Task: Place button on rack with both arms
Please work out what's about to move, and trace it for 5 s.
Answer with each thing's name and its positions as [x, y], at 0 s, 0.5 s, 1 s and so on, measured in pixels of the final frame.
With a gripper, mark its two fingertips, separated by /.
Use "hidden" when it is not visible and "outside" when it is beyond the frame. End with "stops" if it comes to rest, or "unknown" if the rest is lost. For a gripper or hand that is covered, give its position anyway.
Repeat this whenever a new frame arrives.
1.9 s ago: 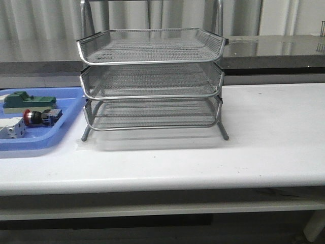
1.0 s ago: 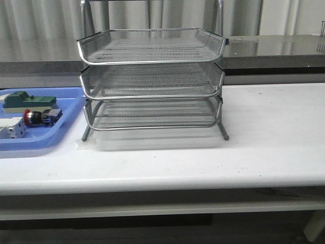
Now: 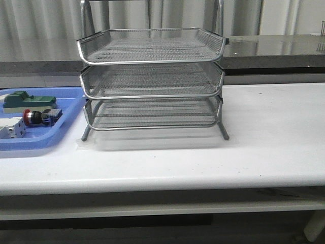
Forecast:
robot's right gripper: outside [323, 42]/outside [263, 84]/[283, 97] [239, 82]/[257, 94] [234, 89]/[252, 101] [230, 86]/[247, 99] [226, 63]/[237, 80] [219, 83]/[230, 99] [214, 77]/[224, 93] [209, 83]/[218, 99] [207, 93]/[209, 98]

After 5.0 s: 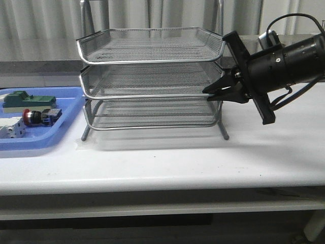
silver mesh tray: [152, 81] [152, 86] [151, 91] [150, 95] stops
robot's right gripper: [207, 93]/[209, 98] [206, 98]/[209, 103] [218, 111]/[222, 117] [222, 110]/[230, 123] [225, 94]/[249, 122] [313, 61]/outside outside outside outside stops

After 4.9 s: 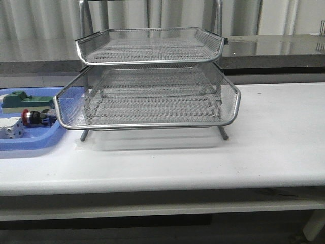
robot's left gripper: outside outside outside outside outside outside/[17, 53] [10, 71]/[24, 83] [21, 93]/[31, 106] [28, 105]/[37, 119] [33, 105]/[41, 120] [35, 113]/[40, 121]

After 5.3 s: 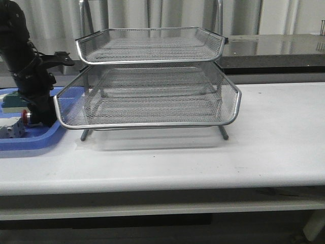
red push button switch: [41, 118] [38, 93] [28, 51] [16, 20] hidden hidden hidden [150, 100] [152, 104] stops
robot's left gripper: [36, 113]/[40, 120] [33, 82]/[39, 87] [17, 45]/[27, 50] outside outside [125, 22]/[135, 25] [147, 72]/[155, 78] [147, 78]/[157, 86] [146, 78]/[158, 87] [152, 42]/[167, 46] outside

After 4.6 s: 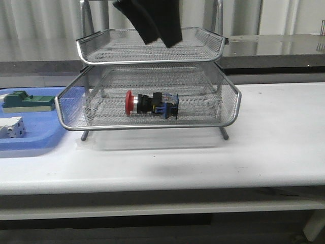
robot's left gripper: [144, 29]/[160, 32] outside outside outside outside outside outside stops
robot's right gripper: outside outside outside outside outside outside outside outside outside [245, 139]/[245, 139] [189, 152]/[189, 152]

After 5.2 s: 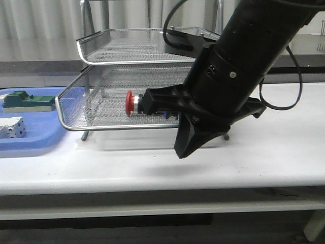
red push button switch: [152, 104] [153, 100] [153, 93] [153, 86] [153, 82] stops
silver mesh tray: [149, 97] [149, 94] [150, 89] [151, 84] [151, 81] stops
robot's right gripper: [181, 151]/[181, 151] [174, 135]/[174, 135] [163, 114]/[163, 114] [171, 108]/[171, 108] [188, 93]/[188, 93] [300, 45]/[300, 45] outside outside outside outside outside

